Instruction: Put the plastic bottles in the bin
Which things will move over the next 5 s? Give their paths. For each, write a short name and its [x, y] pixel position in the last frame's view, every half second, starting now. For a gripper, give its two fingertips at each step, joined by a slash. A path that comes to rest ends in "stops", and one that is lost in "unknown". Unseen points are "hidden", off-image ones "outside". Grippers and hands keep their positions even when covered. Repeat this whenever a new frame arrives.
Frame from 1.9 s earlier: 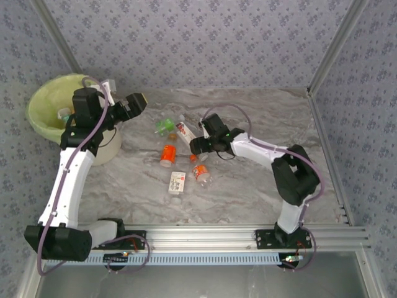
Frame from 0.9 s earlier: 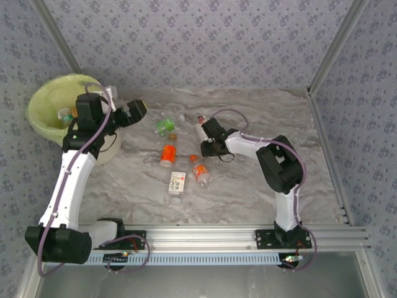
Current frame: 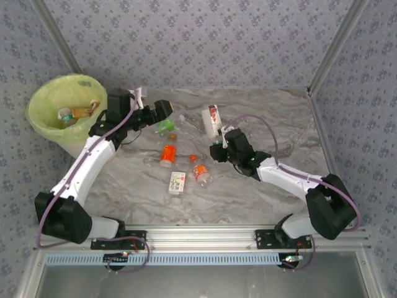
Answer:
clear bottle with red-white label and green neck band: [213, 127] [206, 127] [198, 127] [195, 126] [187, 122] [159, 104] [107, 88] [73, 85] [71, 91] [74, 99] [76, 102]
robot's left gripper: [156, 115]/[171, 108] [187, 119]/[203, 112] [192, 118]/[204, 114] [193, 117]/[202, 115] [184, 113]/[193, 110] [150, 92]/[161, 90] [89, 74]/[102, 69] [39, 73]/[52, 64] [59, 95]/[72, 77] [63, 95]/[77, 74] [116, 84]/[140, 78]
robot's right gripper: [213, 148]/[221, 146] [200, 149]/[207, 146] [197, 149]/[204, 145] [196, 149]/[209, 142] [209, 139]/[231, 132] [216, 137]/[238, 132] [217, 135]/[239, 130] [217, 134]/[240, 130] [218, 135]/[241, 131] [223, 133]/[246, 132] [225, 134]/[249, 134]

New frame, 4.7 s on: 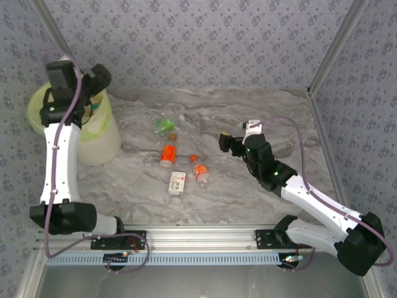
clear bottle with green label: [167, 125] [167, 125] [167, 125] [167, 125] [167, 125] [166, 125] [164, 110] [157, 94] [146, 81] hidden hidden
robot's left gripper: [82, 88]/[102, 72] [141, 85]/[164, 87] [161, 103]/[181, 111] [159, 116]/[176, 124] [161, 122]/[174, 130] [163, 124]/[171, 129] [163, 114]/[172, 118] [157, 97]/[167, 99] [133, 78]/[145, 79] [67, 77]/[79, 71] [35, 104]/[44, 94]
robot's right gripper: [225, 133]/[248, 133] [226, 134]/[250, 134] [228, 134]/[252, 135] [230, 136]/[254, 137] [234, 137]/[257, 138] [232, 137]/[256, 139] [213, 143]/[235, 136] [193, 146]/[212, 133] [190, 140]/[209, 128] stops

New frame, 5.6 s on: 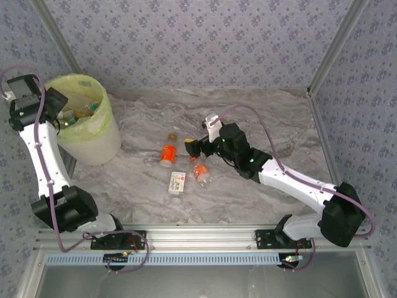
clear bottle with orange cap and label: [200, 172] [200, 172] [200, 172] [201, 172] [202, 171] [203, 163] [199, 149] [192, 139] [192, 136] [186, 128] [168, 107]
robot's left gripper: [42, 118]/[56, 99] [73, 104]/[94, 88] [109, 109]/[130, 99] [116, 110]/[135, 101] [120, 111]/[139, 103] [135, 111]/[151, 103] [180, 130]/[192, 122] [191, 136]/[201, 131] [194, 135]/[201, 132] [188, 125]/[194, 122] [172, 106]/[179, 104]
robot's right gripper: [187, 140]/[207, 128] [196, 141]/[218, 134] [204, 162]/[226, 155] [201, 183]/[219, 175] [202, 183]/[215, 177] [204, 174]/[215, 169] [196, 159]/[207, 154] [189, 154]/[200, 149] [187, 149]/[198, 144] [186, 151]/[203, 141] [201, 140]/[222, 133]

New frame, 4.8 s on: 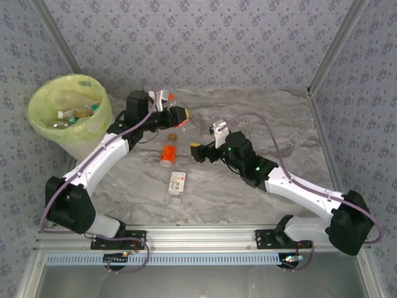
clear bottle with orange cap and label: [179, 117] [142, 97] [101, 95] [79, 104] [75, 107] [68, 108] [75, 115] [76, 119] stops
orange-label bottle with brown cap: [169, 152] [169, 152] [169, 152] [169, 152] [169, 152] [169, 152] [169, 152] [169, 152] [169, 152] [169, 152] [166, 145]
robot's left gripper: [182, 117]/[188, 114] [153, 94]/[162, 92] [90, 86]/[101, 82] [60, 107]/[69, 99] [66, 112]/[75, 101] [53, 101]/[61, 89] [53, 112]/[67, 91] [91, 100]/[111, 86] [152, 133]/[174, 129] [161, 153]/[177, 151] [164, 154]/[175, 153]
robot's right gripper: [193, 144]/[212, 134] [204, 139]/[225, 133] [204, 139]/[225, 133] [205, 138]/[226, 133] [205, 139]/[227, 134] [206, 139]/[227, 135] [205, 140]/[227, 135] [204, 140]/[226, 135] [207, 138]/[229, 135] [211, 138]/[233, 137] [211, 139]/[234, 137]

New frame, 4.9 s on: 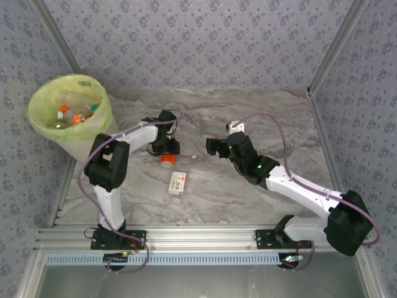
orange-label bottle with brown cap: [169, 152] [158, 124] [134, 96] [103, 94] [86, 98] hidden [91, 102] stops
clear bottle with white label: [177, 184] [177, 184] [177, 184] [177, 184] [177, 184] [177, 184] [177, 184] [177, 184] [177, 183] [177, 181] [172, 155]
robot's left gripper: [164, 155]/[175, 154] [160, 135]/[172, 134] [133, 99]/[147, 98] [75, 83]/[90, 80] [69, 95]/[95, 90] [97, 91]/[120, 84] [146, 135]/[168, 132] [166, 162]/[188, 163] [170, 180]/[191, 184] [174, 180]/[188, 183] [171, 154]/[184, 154]
robot's right gripper: [211, 139]/[234, 137] [211, 138]/[234, 137] [211, 136]/[233, 134] [210, 136]/[233, 134] [211, 135]/[234, 133] [212, 136]/[234, 134] [221, 140]/[244, 143] [223, 141]/[246, 143] [222, 143]/[244, 145] [219, 142]/[242, 142] [210, 149]/[230, 139]

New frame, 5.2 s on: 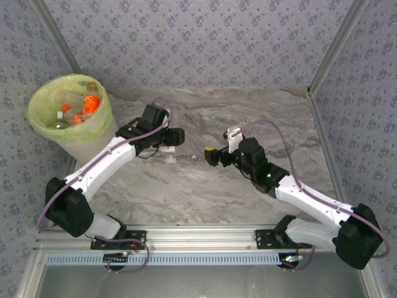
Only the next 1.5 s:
clear bottle with white label: [169, 142] [129, 93] [59, 97] [58, 113]
robot's left gripper: [167, 137]/[181, 136] [123, 85]/[140, 82] [29, 92]/[46, 81] [54, 85]/[81, 72]
robot's right gripper: [207, 148]/[227, 138] [199, 137]/[220, 128] [197, 135]/[218, 126] [203, 132]/[225, 122]

